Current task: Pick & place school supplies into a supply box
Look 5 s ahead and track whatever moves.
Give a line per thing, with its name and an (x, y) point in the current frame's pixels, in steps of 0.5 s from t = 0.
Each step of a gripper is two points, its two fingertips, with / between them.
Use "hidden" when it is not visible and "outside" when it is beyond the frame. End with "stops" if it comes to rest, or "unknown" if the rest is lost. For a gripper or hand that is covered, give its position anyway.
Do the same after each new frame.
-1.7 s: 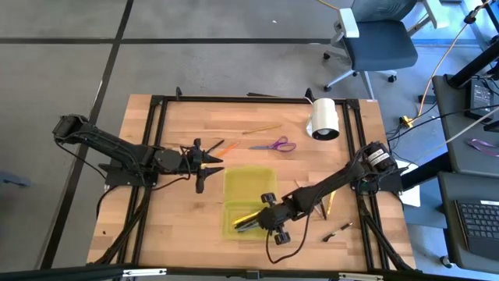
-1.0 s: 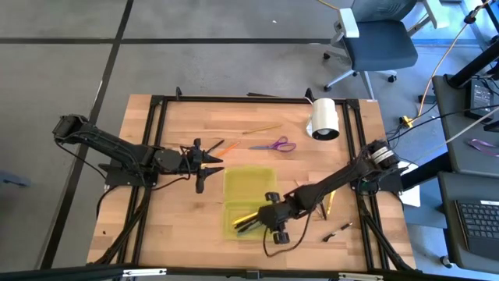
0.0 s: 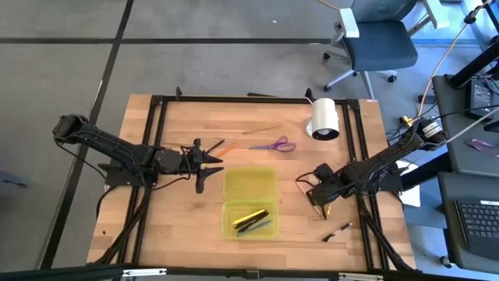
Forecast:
yellow pen: (332, 198) (332, 198) (332, 198) (332, 198) (332, 198) (331, 199) (331, 199) (294, 200) (257, 206) (250, 209) (248, 211)
robot's right gripper: (318, 191)/(322, 189) (330, 188)/(335, 187) (329, 194)/(334, 194) (329, 199)/(334, 199) (328, 200)/(333, 199) (328, 200)/(330, 199) (327, 200)/(328, 200) (279, 196)/(280, 195) (251, 207)/(251, 204) (249, 211)/(248, 208) (249, 211)/(249, 209)

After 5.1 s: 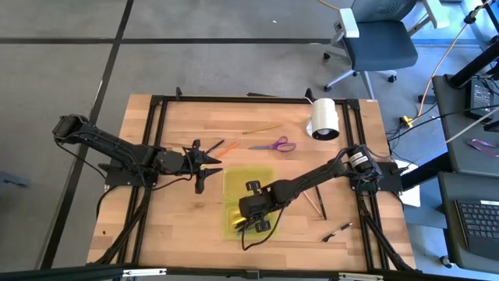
black pen: (321, 203) (321, 203) (321, 203) (321, 203) (321, 203) (321, 203) (321, 203) (316, 204) (288, 211) (260, 217) (255, 222)
robot's right gripper: (249, 211)/(249, 209) (249, 212)/(249, 207) (276, 209)/(278, 203) (313, 200)/(318, 198) (318, 202)/(322, 200) (318, 202)/(322, 200) (319, 202)/(320, 201) (318, 202)/(320, 201) (286, 204)/(287, 202) (256, 218)/(255, 215) (255, 222)/(255, 219)

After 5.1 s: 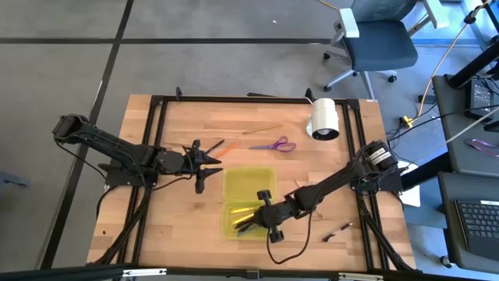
black pen: (254, 223) (254, 227) (255, 236) stops
robot's right gripper: (255, 222)/(255, 220) (255, 223)/(254, 220) (256, 226)/(255, 220) (293, 228)/(297, 224) (319, 229)/(324, 227) (348, 231)/(354, 230) (350, 225)/(355, 222) (348, 227)/(349, 221) (348, 231)/(346, 224) (346, 231)/(343, 225) (344, 229)/(341, 224)

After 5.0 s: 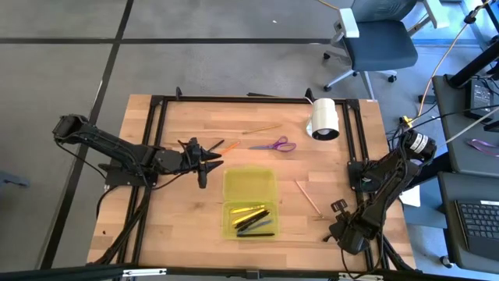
black and white marker: (338, 232) (335, 233) (331, 234) (301, 224) (271, 214) (250, 211) (249, 213) (249, 216) stops
robot's right gripper: (344, 229)/(341, 224) (342, 227)/(341, 225) (338, 233)/(337, 231) (303, 217)/(303, 215) (266, 206)/(266, 204) (257, 212)/(256, 210) (258, 213)/(257, 211) (258, 215)/(257, 212) (260, 215)/(259, 210) (288, 208)/(290, 203) (318, 214)/(322, 211)

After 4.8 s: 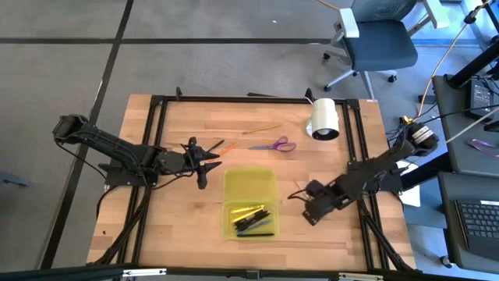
robot's right gripper: (314, 212)/(318, 209) (318, 215)/(322, 212) (315, 212)/(319, 209) (320, 218)/(322, 215) (322, 219)/(324, 216) (318, 216)/(319, 214) (319, 214)/(320, 213) (318, 214)/(319, 213) (319, 213)/(319, 213) (322, 212)/(322, 212) (323, 210)/(323, 210)

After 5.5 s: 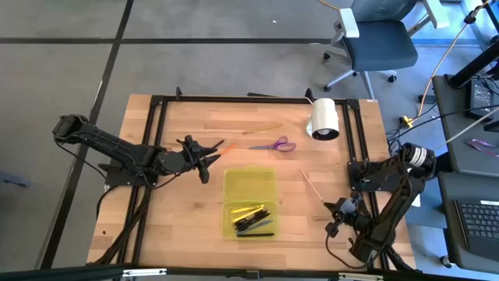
light wooden pencil: (313, 187) (314, 186) (316, 187) (310, 199) (300, 213) (274, 227) (255, 234) (252, 223) (250, 219) stops
robot's left gripper: (218, 150)/(220, 155) (218, 150)/(220, 155) (218, 150)/(220, 155) (218, 149)/(220, 154) (218, 149)/(220, 154) (218, 151)/(221, 155) (220, 160)/(222, 165) stops
robot's right gripper: (325, 203)/(325, 203) (325, 203)/(325, 203) (330, 199)/(330, 199) (318, 207)/(318, 207) (307, 214)/(307, 214) (282, 235)/(282, 235) (273, 239)/(273, 239) (273, 226)/(273, 226) (272, 221)/(272, 221) (271, 219)/(271, 217) (271, 216)/(270, 214)

